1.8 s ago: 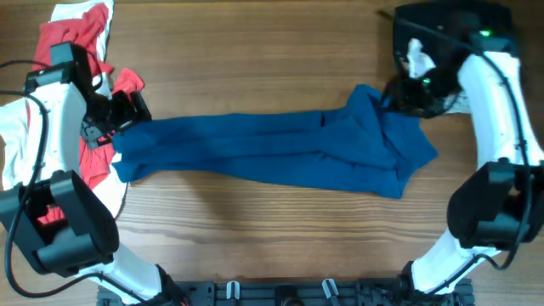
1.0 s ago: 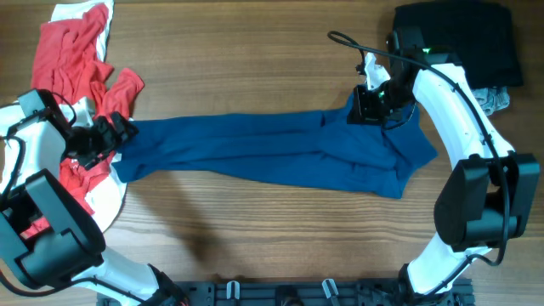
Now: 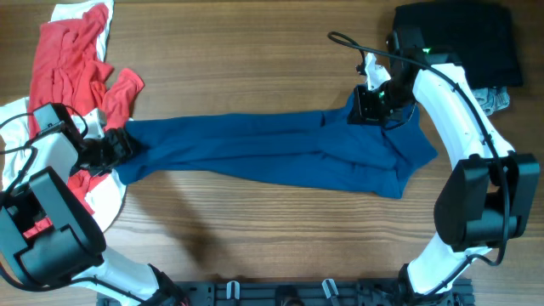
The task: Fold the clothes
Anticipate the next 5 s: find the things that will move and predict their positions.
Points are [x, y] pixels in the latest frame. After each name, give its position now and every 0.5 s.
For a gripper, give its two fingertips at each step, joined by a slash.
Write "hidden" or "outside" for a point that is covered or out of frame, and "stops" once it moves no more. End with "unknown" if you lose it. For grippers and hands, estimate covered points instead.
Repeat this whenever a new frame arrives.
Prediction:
blue shirt: [294, 148] [300, 148] [306, 148] [305, 148] [303, 148] [303, 148] [305, 147] stops
robot's left gripper: [123, 158]/[141, 146] [137, 150]/[137, 150] [181, 136]/[181, 136] [145, 134]/[167, 124] [148, 137]/[171, 135] [141, 143]/[141, 143] [120, 127]/[120, 127] [221, 122]/[221, 122] [227, 123]/[262, 125] [208, 123]/[245, 124] [176, 120]/[215, 117]
robot's right gripper: [350, 121]/[353, 121] [350, 121]/[353, 121] [351, 121]/[354, 122] [350, 122]/[356, 123] [349, 122]/[357, 124] [350, 122]/[356, 123] [343, 134]/[346, 135] [341, 141]/[344, 142] [341, 139]/[343, 140] [372, 133]/[398, 146] [386, 126]/[419, 134]

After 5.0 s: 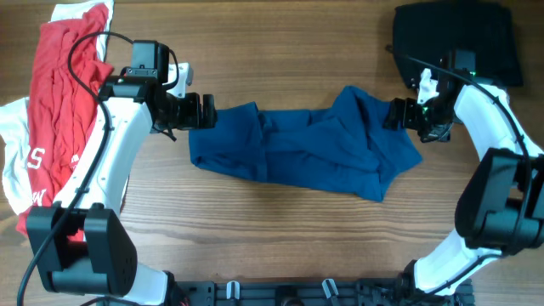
blue shirt: [309, 145] [307, 145] [305, 145] [316, 143] [284, 140] [256, 145] [252, 145] stops
robot's left gripper: [176, 120]/[215, 117] [170, 122]/[210, 120] [161, 122]/[202, 119] [120, 130]/[160, 117] [118, 131]/[158, 118] [118, 130]/[158, 116] [118, 130]/[158, 116] [98, 128]/[135, 107] [87, 134]/[121, 109] stops
robot's right gripper: [386, 126]/[419, 134] [389, 135]/[410, 140] [386, 144]/[386, 144] [411, 124]/[411, 124] [306, 95]/[306, 95] [211, 132]/[211, 131] [198, 127]/[226, 118] [204, 146]/[226, 137] [211, 149]/[236, 140] [219, 147]/[236, 144] [206, 150]/[206, 150]

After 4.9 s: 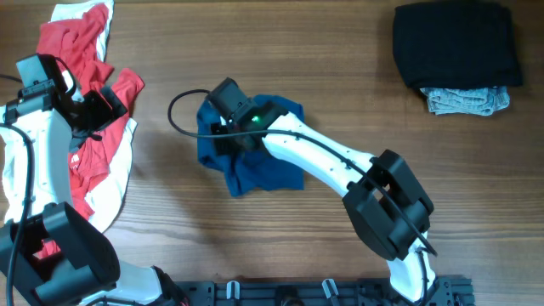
blue shirt: [252, 143] [249, 147] [246, 151] [255, 147] [310, 104] [327, 88] [329, 87] [363, 64] [427, 37] [512, 31] [489, 34]
robot's right gripper: [217, 144]/[217, 144] [174, 179]/[192, 170] [239, 139]/[270, 130] [258, 151]/[290, 141] [319, 83]/[356, 69] [257, 108]/[289, 88] [274, 110]/[303, 91] [308, 86]/[311, 85] outside outside outside

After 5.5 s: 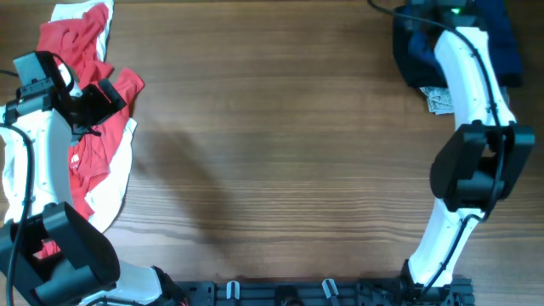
blue shirt: [465, 38] [455, 42] [447, 44] stops
robot's right gripper: [416, 8]/outside outside [435, 19]/[472, 23] [454, 12]/[492, 19] outside [464, 11]/[464, 68] [411, 16]/[449, 56] [411, 45]/[456, 54] [386, 141]/[426, 138] [376, 160]/[418, 155] [376, 160]/[419, 154]

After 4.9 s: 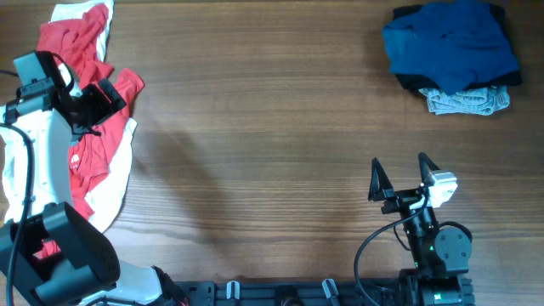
robot's left gripper: [87, 125]/[120, 100] [87, 125]/[120, 100] [58, 88]/[100, 63] [91, 132]/[137, 119] [116, 153]/[158, 148] [114, 153]/[158, 151] [121, 161]/[162, 154] [126, 168]/[165, 159] stops

